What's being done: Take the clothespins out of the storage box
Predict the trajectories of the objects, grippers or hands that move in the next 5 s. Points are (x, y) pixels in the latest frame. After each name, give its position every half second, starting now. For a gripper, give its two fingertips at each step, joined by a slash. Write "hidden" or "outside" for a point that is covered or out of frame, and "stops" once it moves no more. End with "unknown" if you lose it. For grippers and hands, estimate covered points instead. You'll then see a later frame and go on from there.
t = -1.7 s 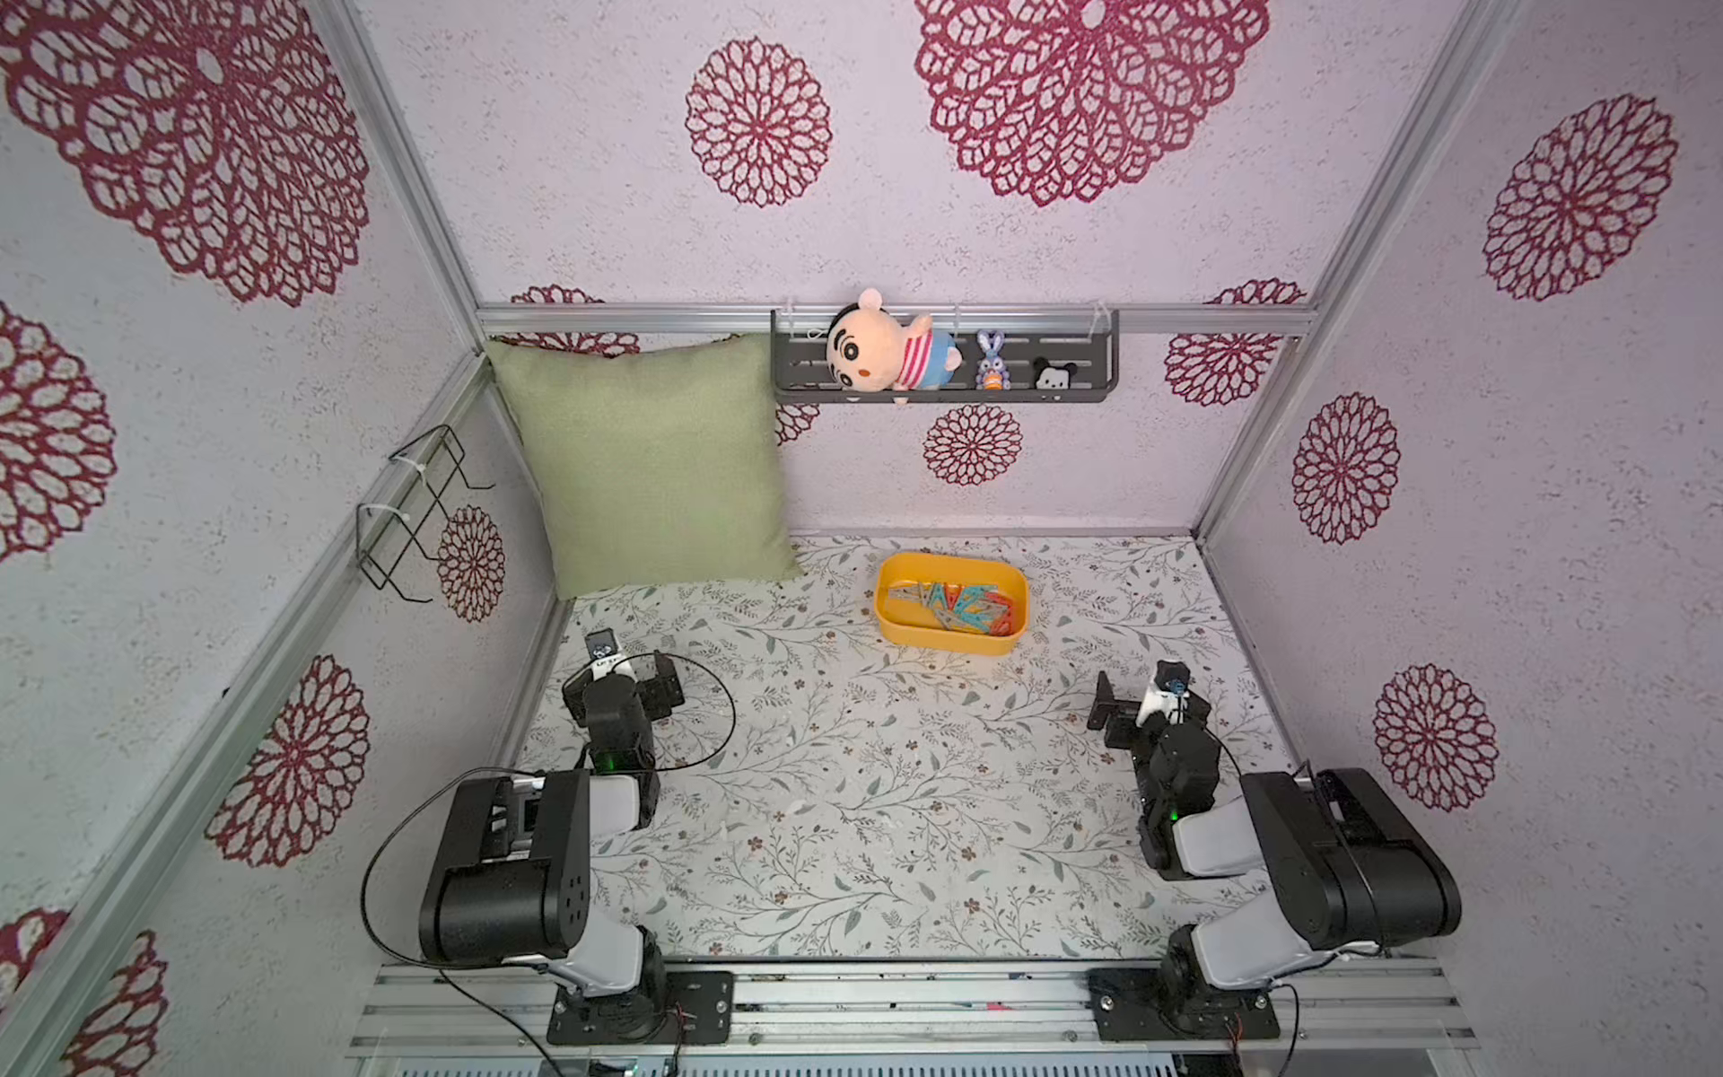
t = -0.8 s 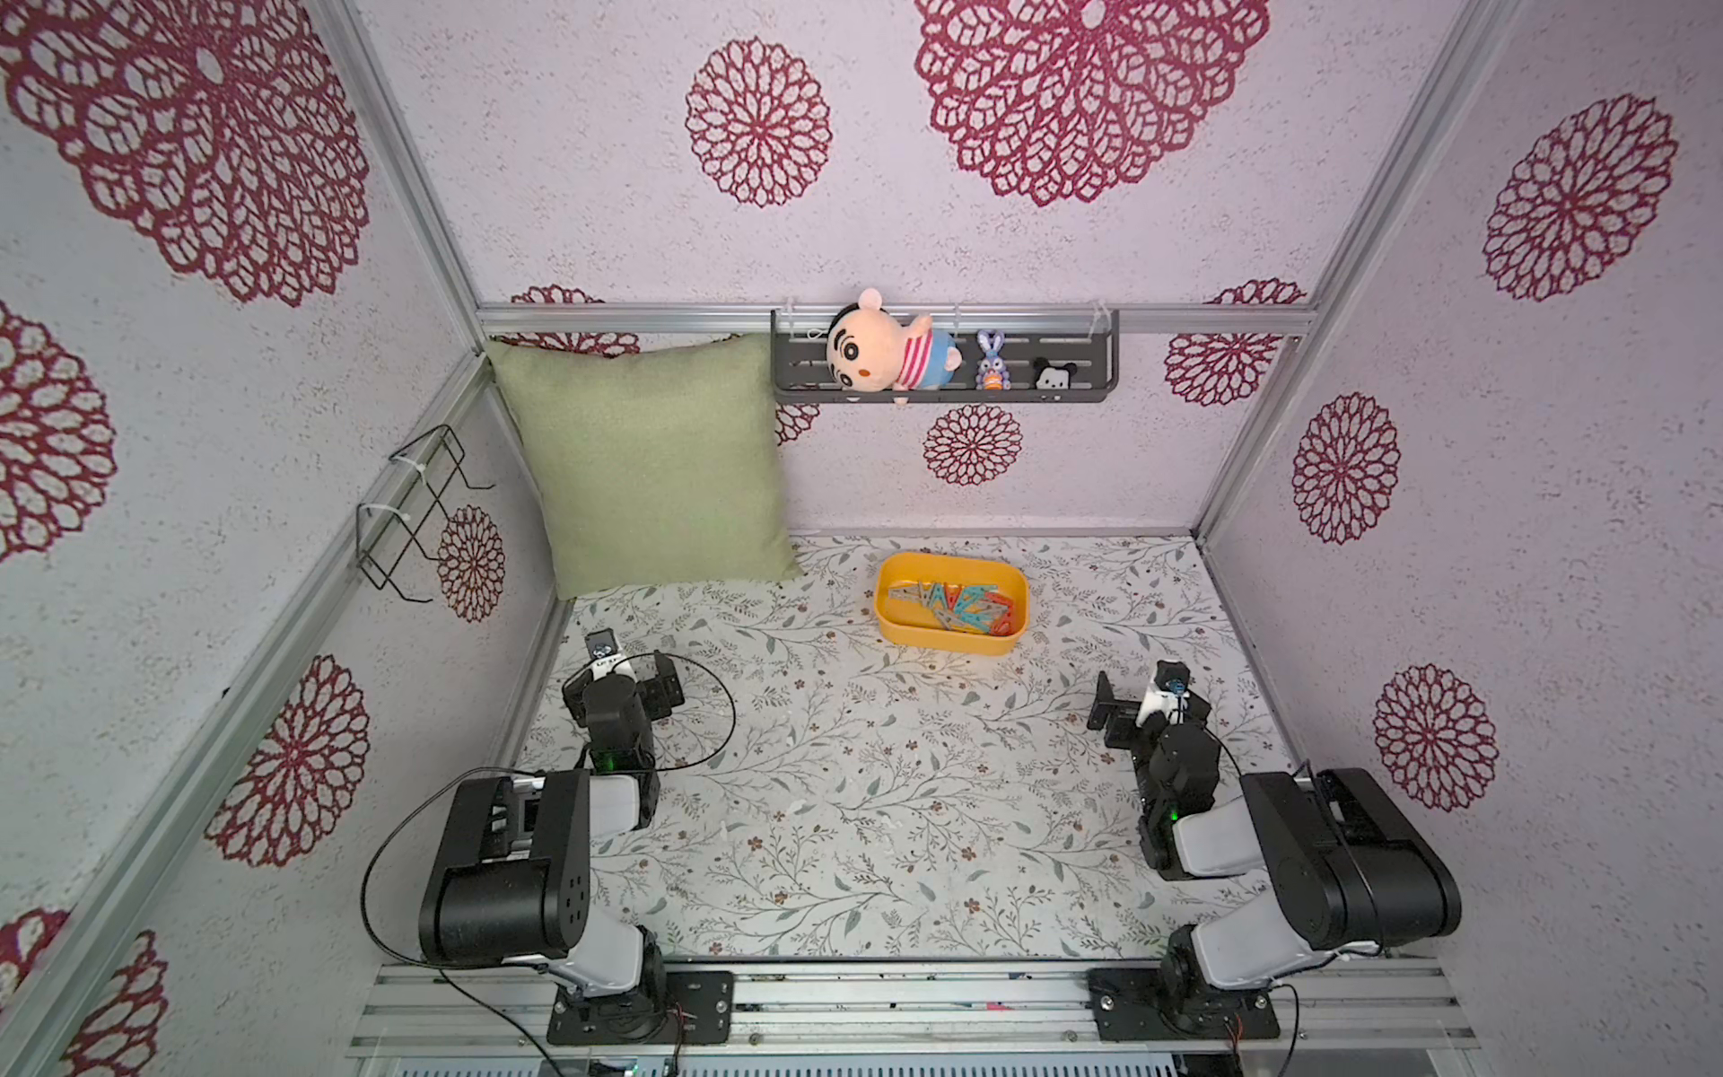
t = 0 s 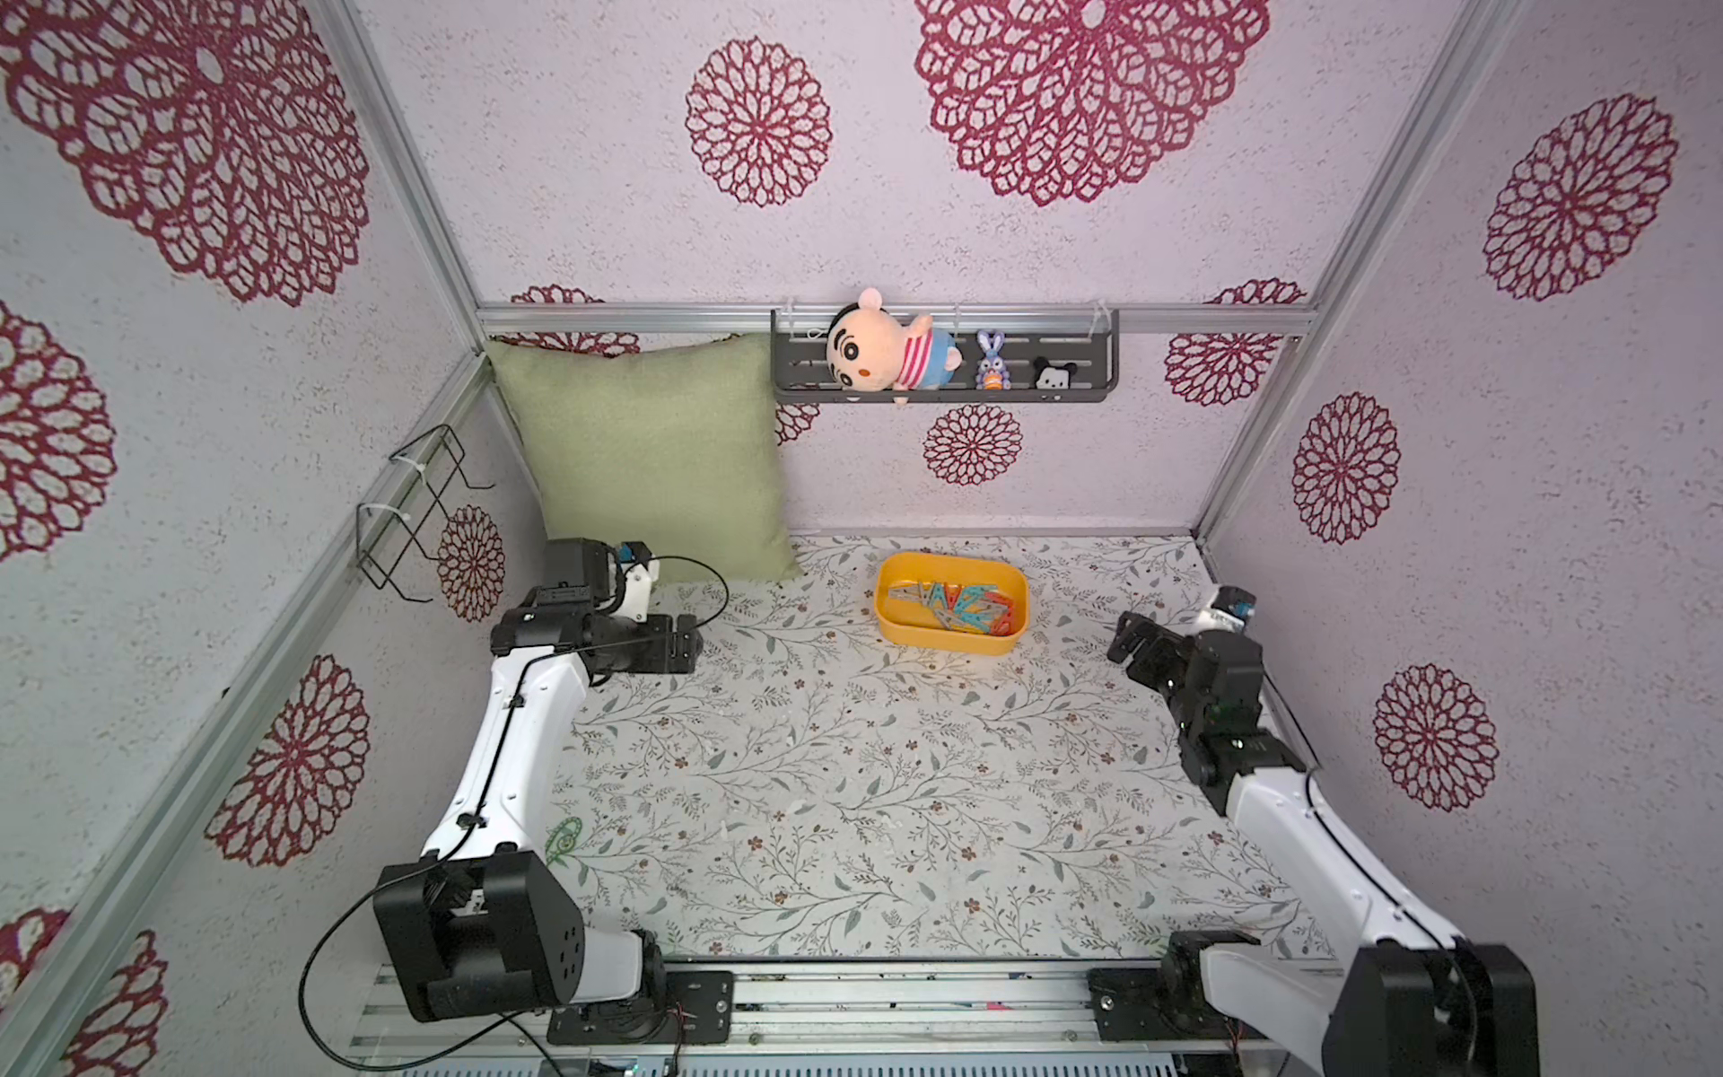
yellow storage box: (950, 600) (950, 600) (952, 600) (949, 617) (904, 702) (860, 781) (853, 794) stops
teal clothespin: (972, 600) (972, 600) (972, 600) (969, 614) (926, 692) (884, 768) hidden hidden hidden hidden hidden
teal clothespin: (937, 595) (937, 595) (937, 595) (934, 610) (889, 691) (842, 766) (835, 778) stops
grey clothespin: (921, 592) (921, 592) (922, 592) (920, 606) (871, 690) (827, 768) (821, 781) stops
robot's left gripper: (630, 645)/(699, 645) (670, 709)/(731, 708) (680, 704)/(739, 707) (682, 703)/(740, 707) (685, 708)/(742, 710) stops
robot's right gripper: (1119, 618)/(1178, 647) (1013, 599)/(1042, 614) (1015, 599)/(1032, 606) (1016, 615)/(1019, 616) (980, 706)/(983, 707) (934, 781)/(939, 781) (908, 760)/(942, 756) (853, 801)/(872, 790) (879, 798)/(897, 789) (883, 800)/(899, 791) (860, 793)/(878, 789)

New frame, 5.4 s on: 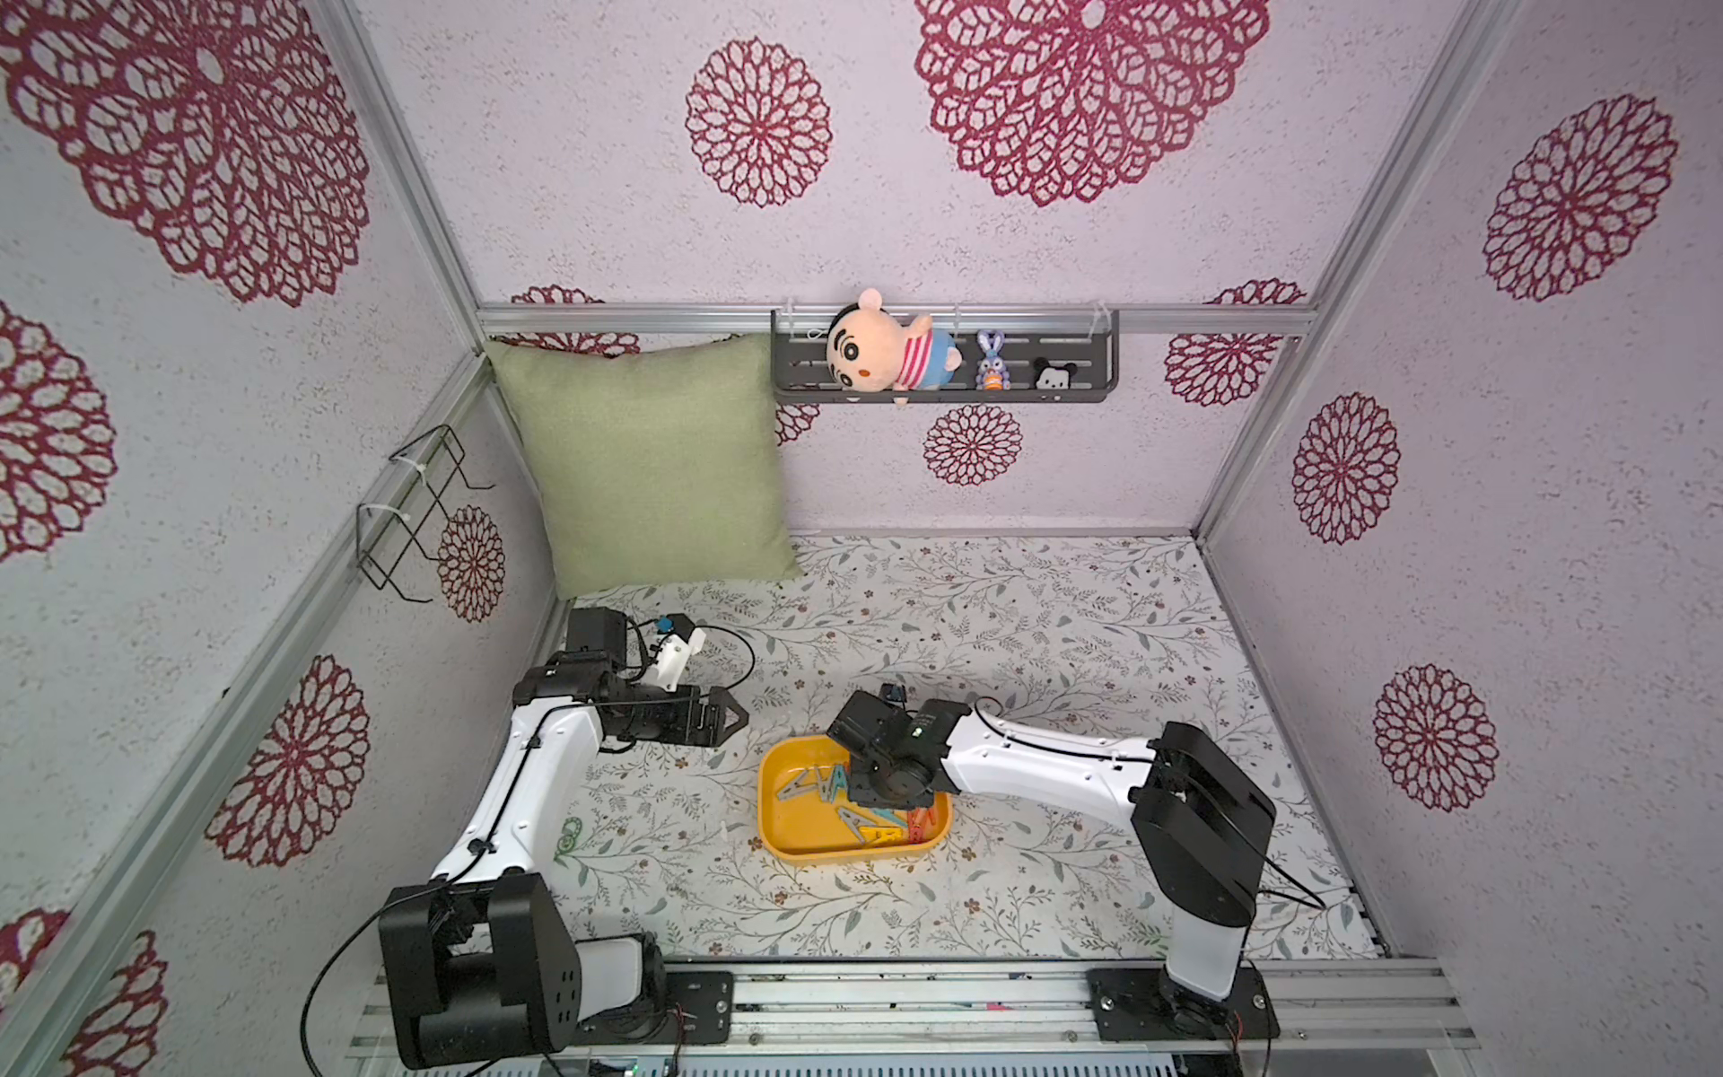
teal clothespin: hidden hidden hidden hidden hidden hidden hidden hidden hidden (923, 692) (978, 658)
robot's right gripper: (866, 788)/(883, 789) (873, 787)/(884, 790) (867, 788)/(878, 792) (871, 789)/(885, 796) (876, 783)/(889, 791) (877, 778)/(891, 788) (874, 778)/(885, 786) (875, 785)/(876, 785) (862, 768)/(863, 768) (911, 694)/(912, 695) (998, 641)/(999, 641)

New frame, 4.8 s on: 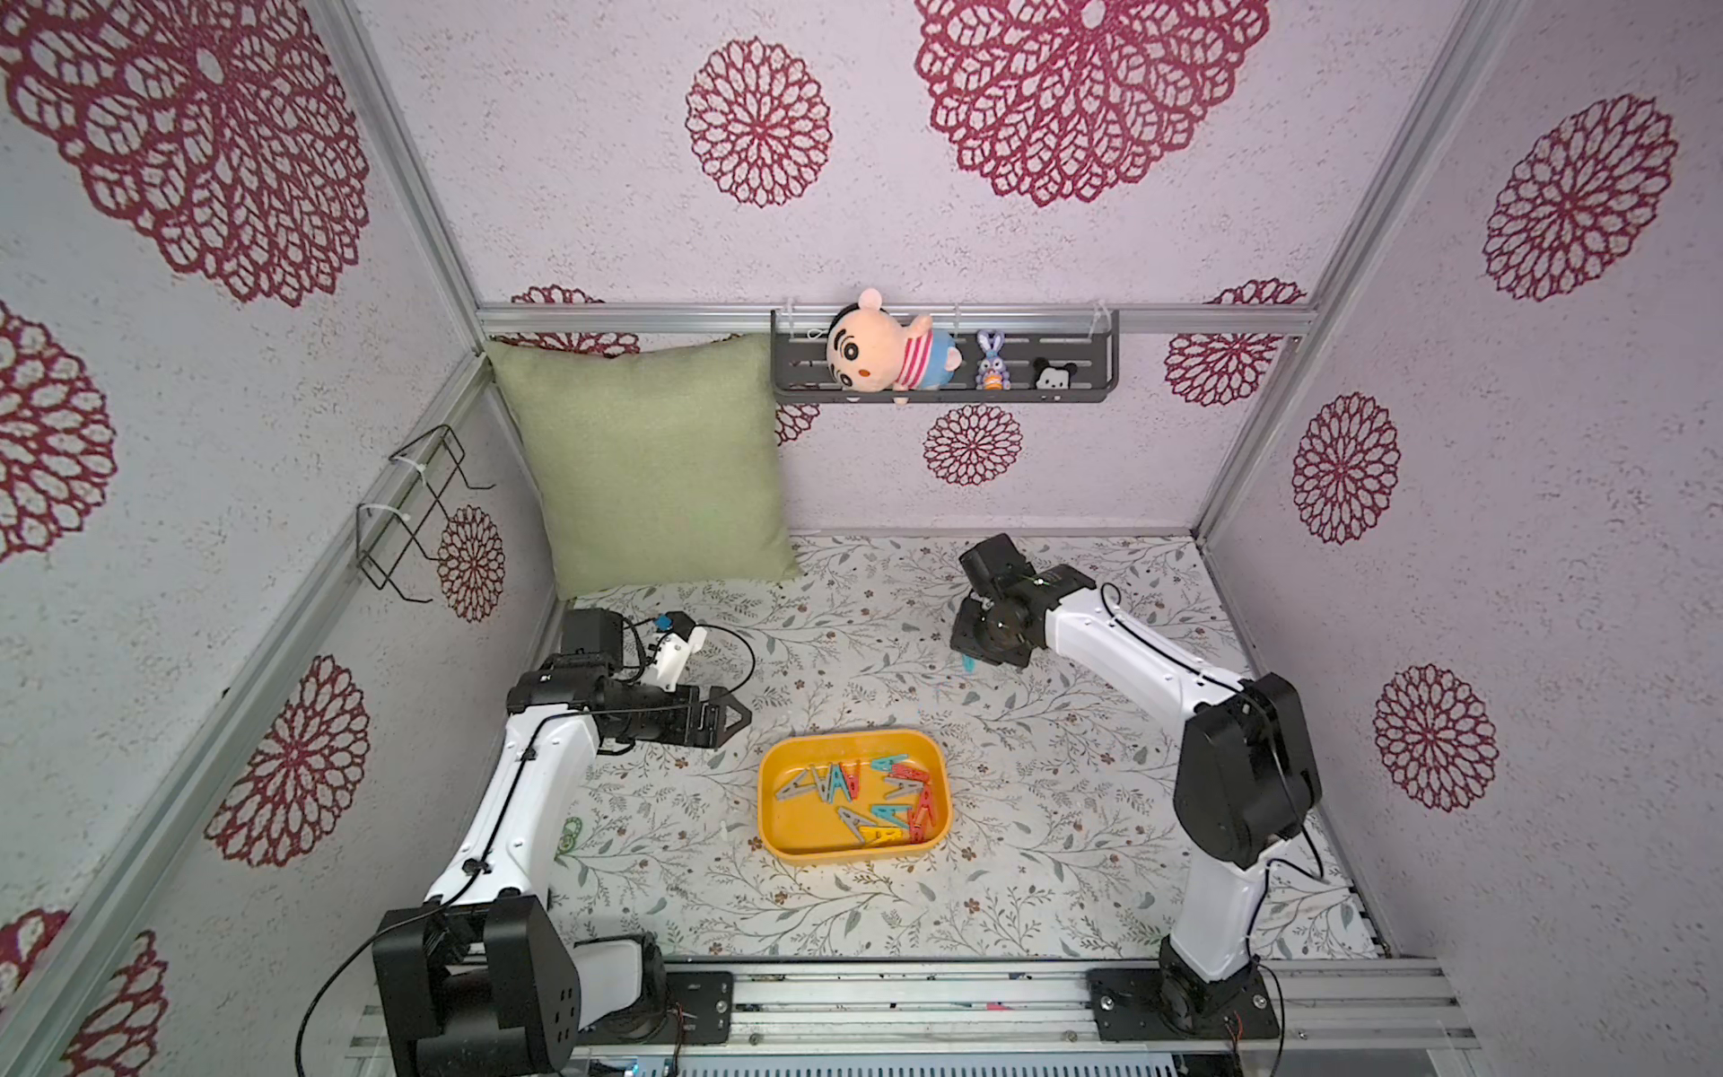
teal clothespin: (966, 662) (996, 651) stops
robot's right gripper: (973, 646)/(973, 646) (1006, 636)/(1007, 636) (998, 639)/(1011, 641) (990, 614)/(1011, 617) (838, 685)/(858, 680) (862, 810)/(875, 808) (863, 788)/(876, 787) (847, 787)/(857, 785) (825, 788)/(834, 787) (831, 801)/(841, 799) (842, 797)/(856, 795)

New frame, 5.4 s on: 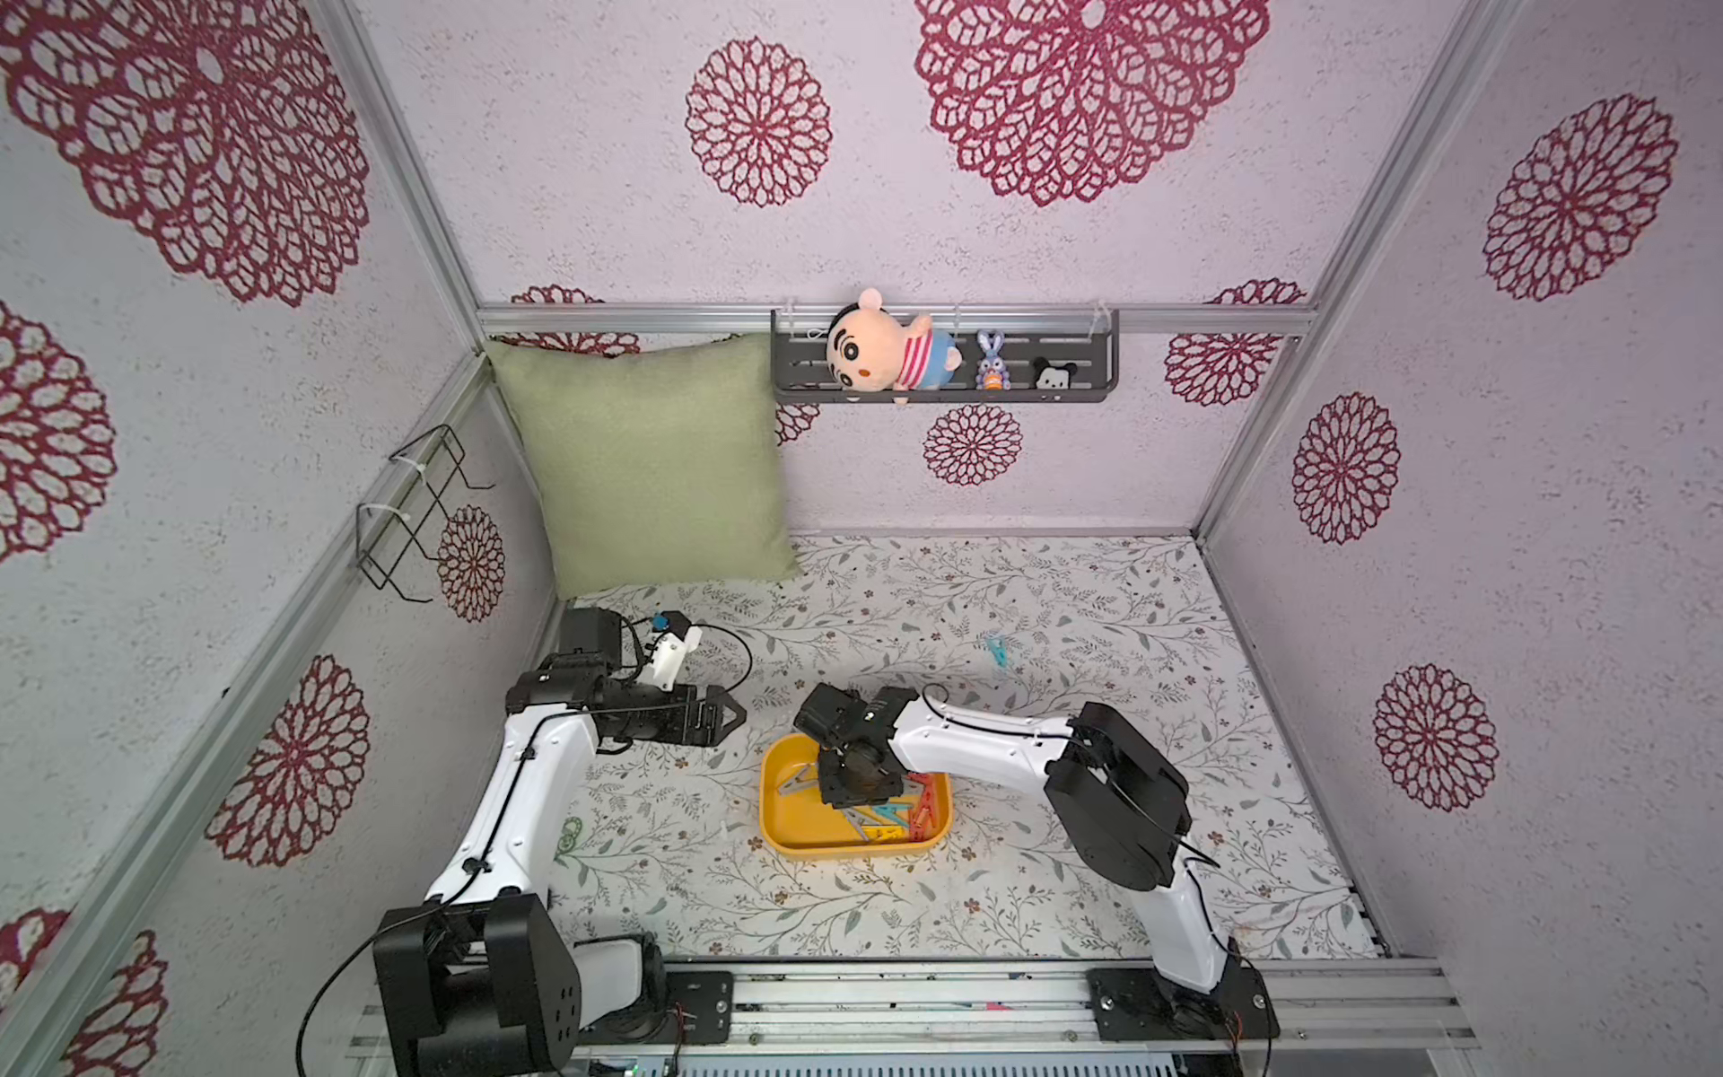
robot's right gripper: (839, 795)/(856, 794) (838, 782)/(852, 782) (845, 791)/(858, 790) (849, 791)/(852, 791) (843, 779)/(846, 779) (844, 759)/(847, 759) (931, 715)/(933, 715) (1030, 676)/(1032, 676) (1020, 648)/(1022, 649) stops

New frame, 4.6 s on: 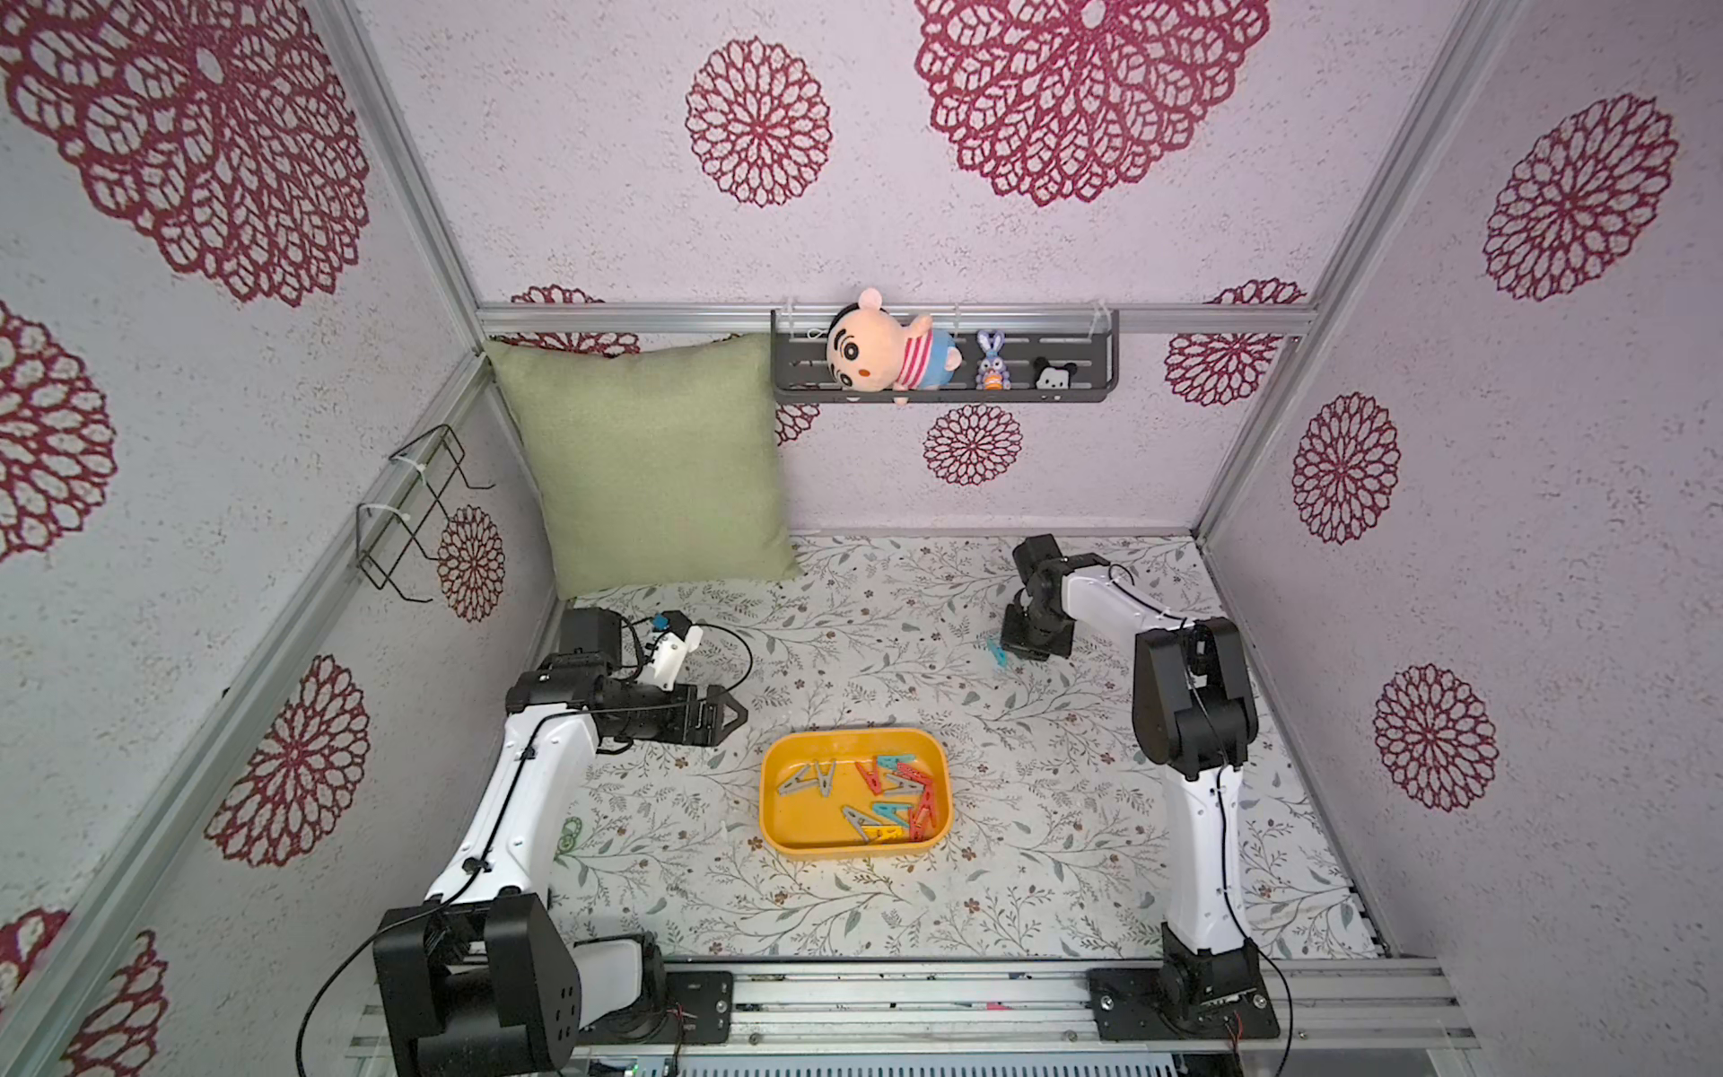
robot's right gripper: (1022, 653)/(1024, 654) (1017, 655)/(1020, 656) (1008, 658)/(1018, 660) (1002, 642)/(1014, 644) (892, 666)/(906, 666) (821, 767)/(835, 768) (824, 777)/(837, 780) (820, 770)/(833, 773) (825, 771)/(837, 775) stops

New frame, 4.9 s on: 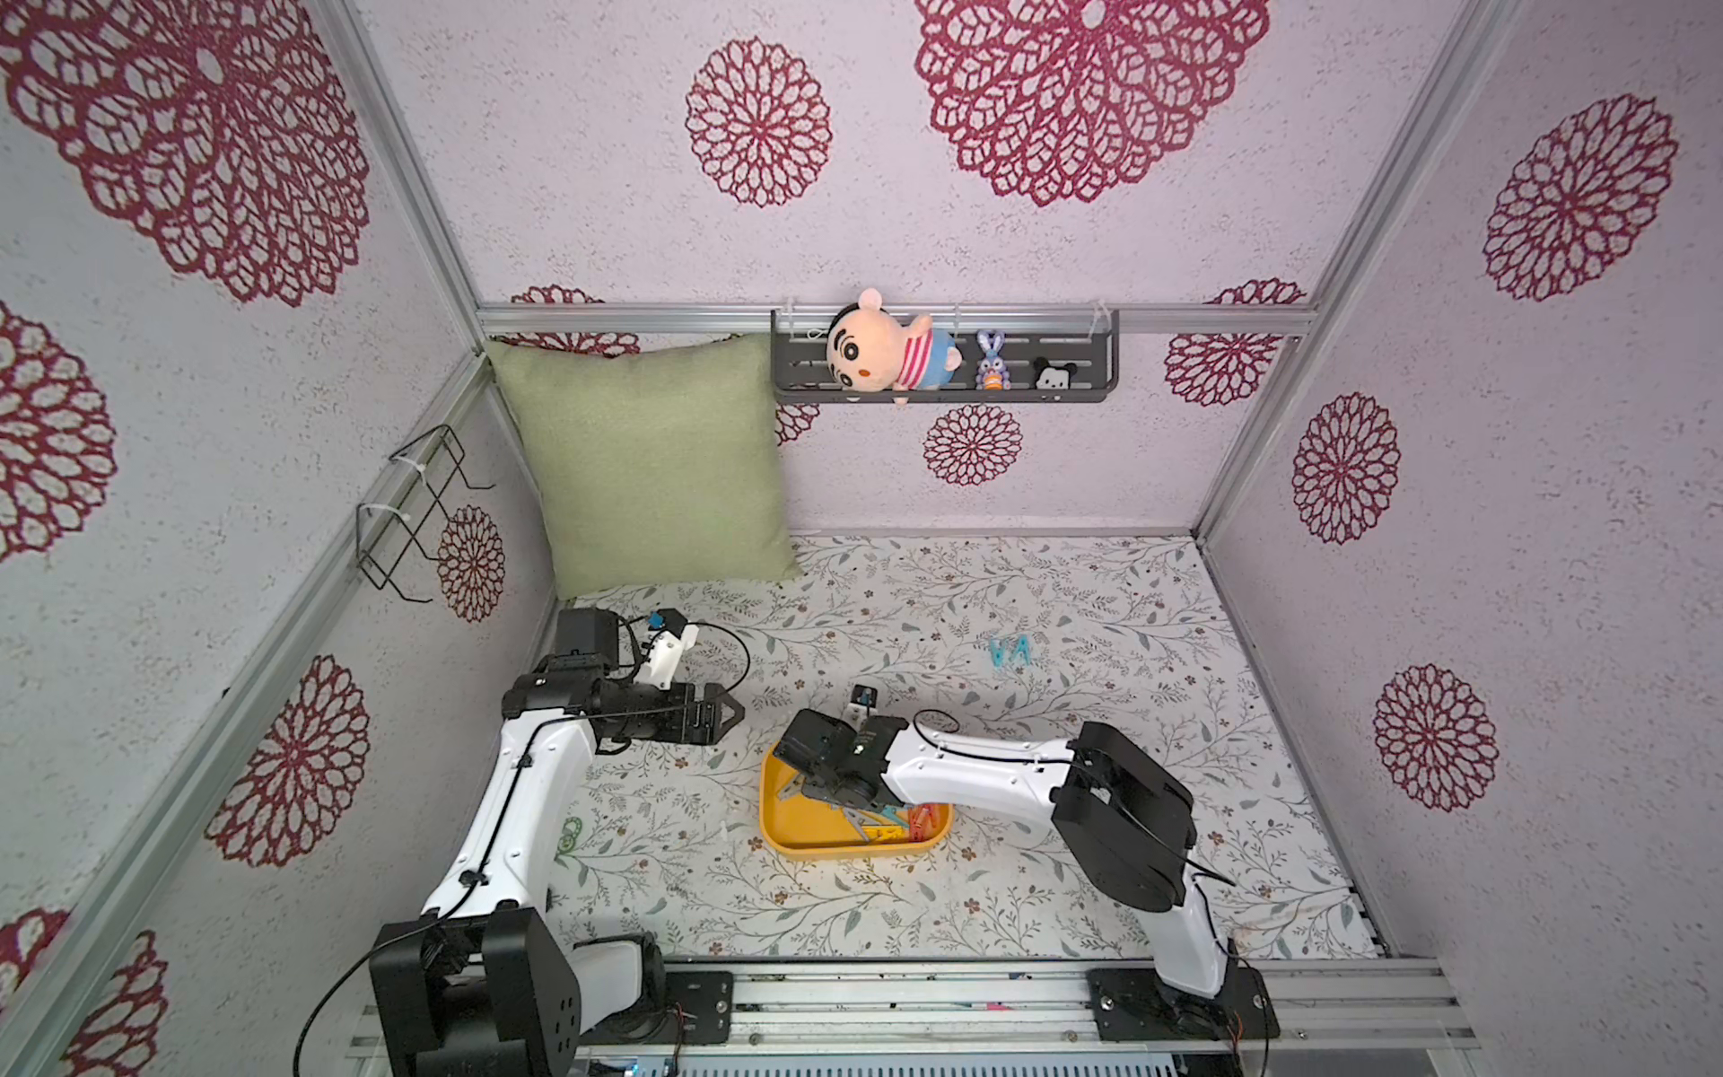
robot's right gripper: (836, 778)/(839, 779) (849, 730)/(852, 731) (1010, 661)/(1013, 662) (1060, 660)/(1063, 661) (1050, 641)/(1052, 641) (1054, 648)/(1056, 648) (1051, 647)/(1062, 649) (1049, 593)/(1063, 596) (867, 668)/(881, 665) (838, 780)/(850, 774) (846, 783)/(857, 777)

